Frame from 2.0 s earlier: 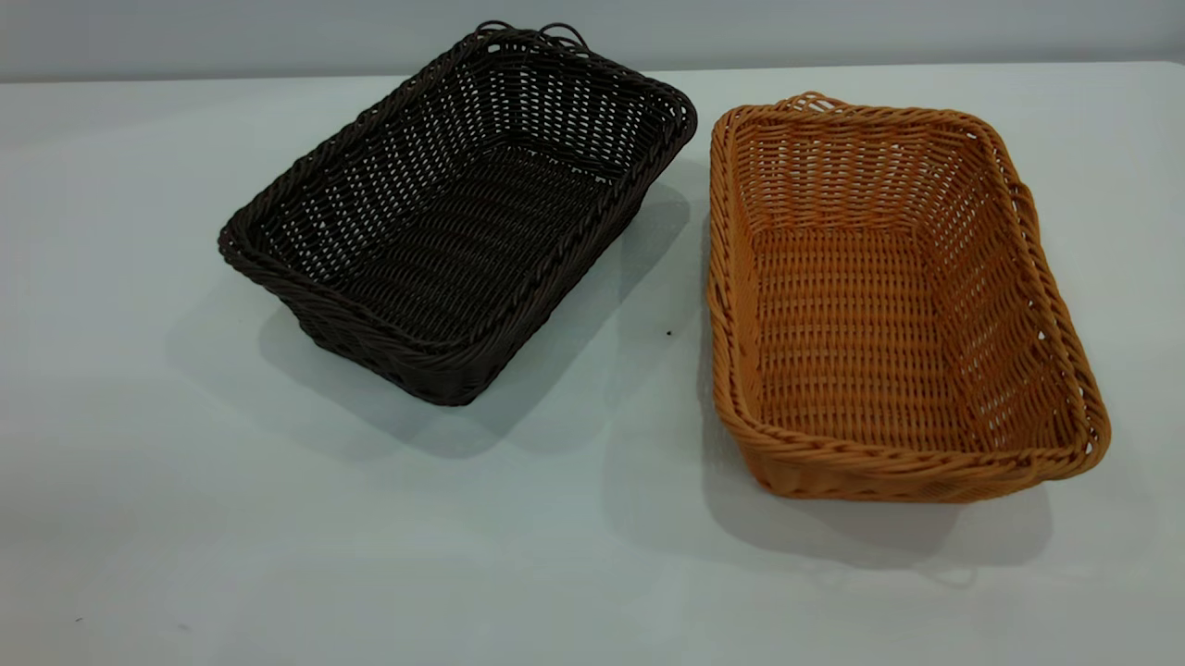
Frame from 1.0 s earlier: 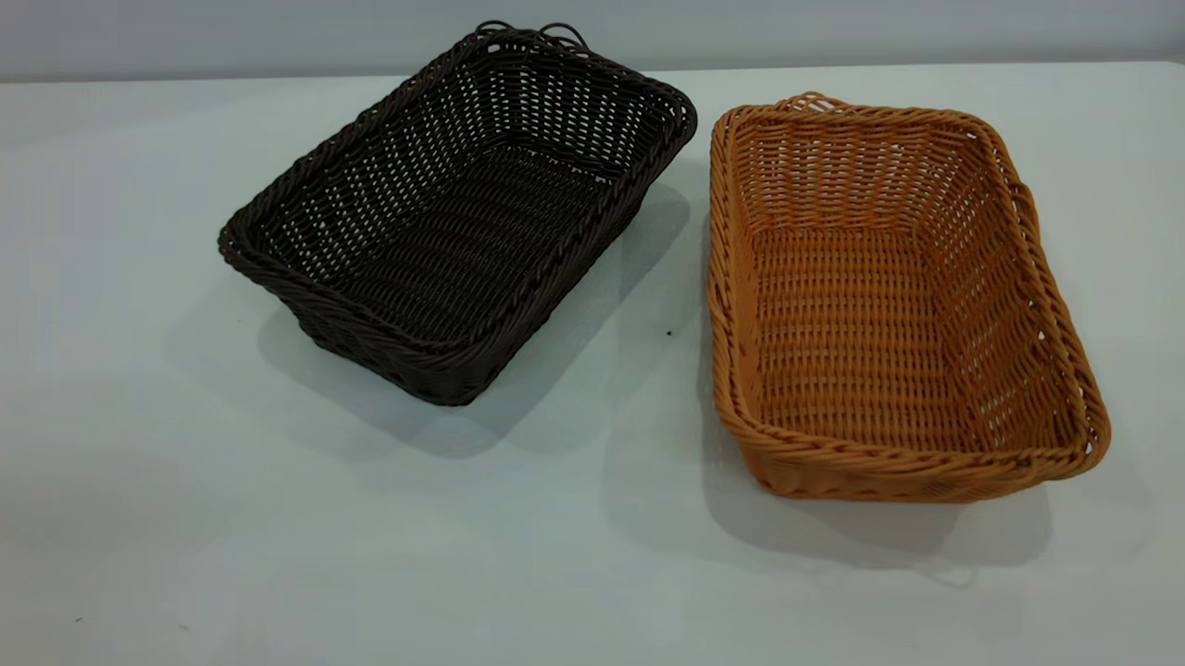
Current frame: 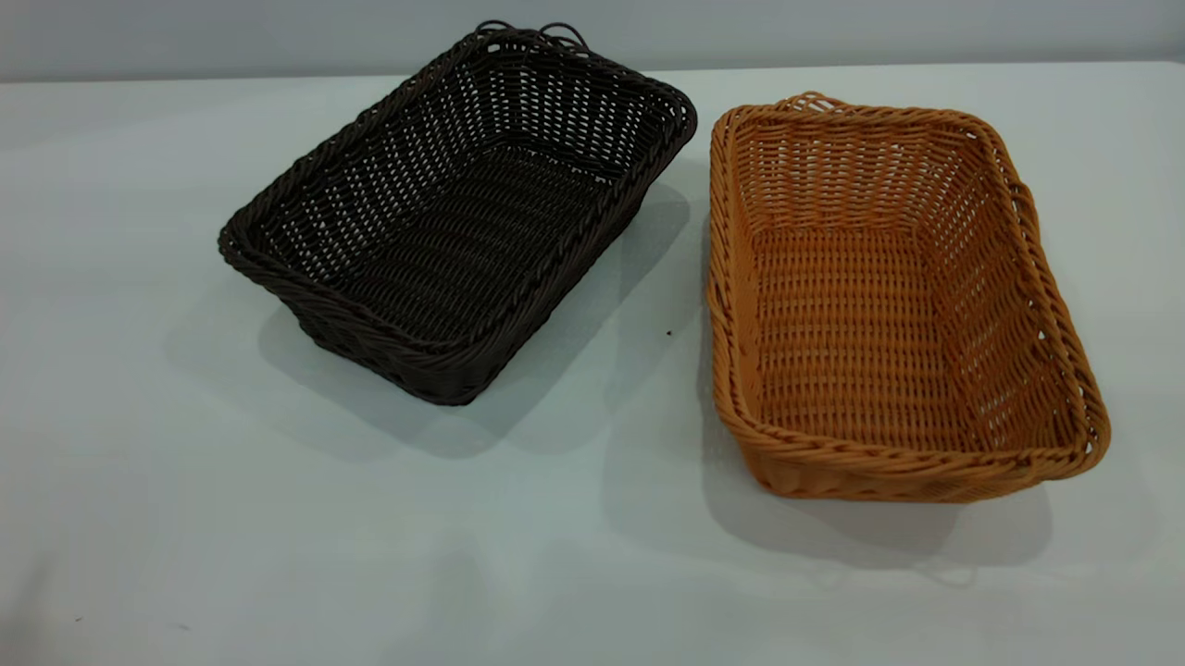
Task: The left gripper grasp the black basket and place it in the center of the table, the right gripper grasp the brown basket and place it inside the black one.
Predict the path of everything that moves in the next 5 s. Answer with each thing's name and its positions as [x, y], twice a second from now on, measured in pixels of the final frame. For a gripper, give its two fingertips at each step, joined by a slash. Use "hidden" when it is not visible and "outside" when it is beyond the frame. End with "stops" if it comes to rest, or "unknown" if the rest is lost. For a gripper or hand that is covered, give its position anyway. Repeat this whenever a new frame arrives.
black wicker basket: [459, 215] [459, 215] [459, 215] [459, 215] [444, 136] [399, 54] [391, 43] [371, 52] [481, 142] [579, 241] [586, 291]
brown wicker basket: [894, 303] [894, 303] [894, 303] [894, 303] [894, 303] [894, 303] [877, 288] [921, 169] [1028, 20] [993, 12] [891, 34]
robot's left gripper: outside outside [309, 74]/[358, 84] [372, 134]/[414, 148] [387, 97]/[394, 100] outside outside outside [466, 24]/[468, 30] [588, 175]/[587, 197] outside
robot's right gripper: outside outside outside outside [1025, 190]/[1124, 306] [907, 390]/[994, 492] [896, 418]/[969, 498] [996, 323]/[1004, 331] outside outside outside

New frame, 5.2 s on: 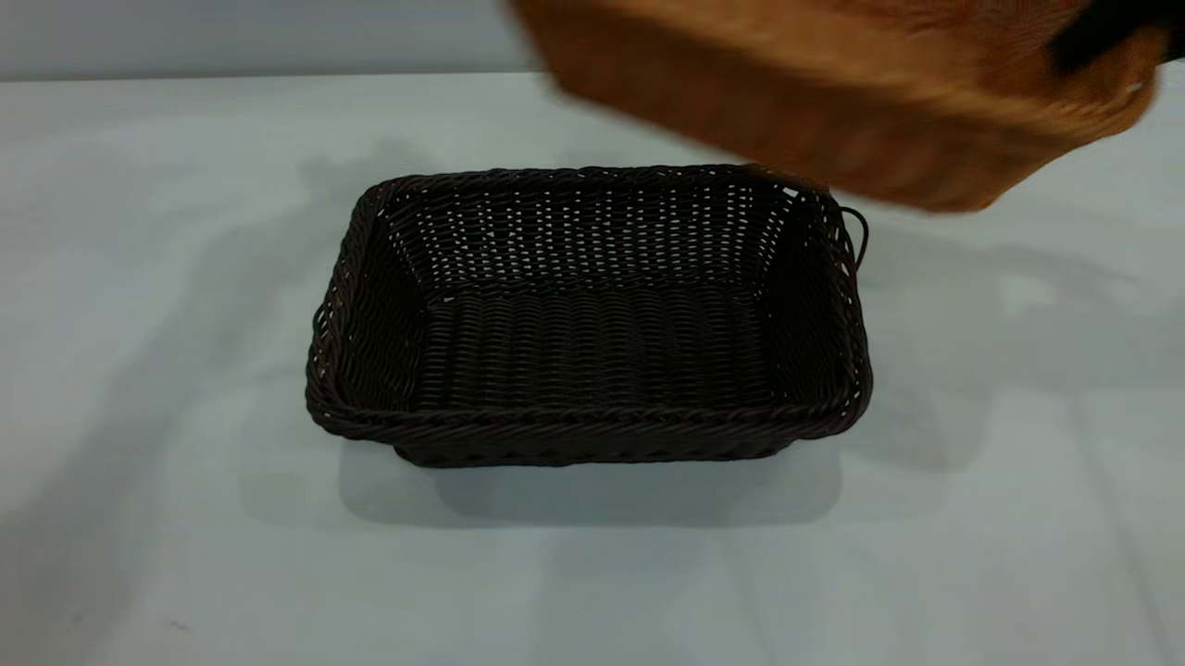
brown wicker basket: [842, 44] [601, 151] [573, 211] [587, 248] [590, 258] stops
robot's right gripper: [1074, 55]/[1081, 63] [823, 156]/[832, 160] [825, 212]/[834, 215] [808, 220]/[865, 241] outside outside stops

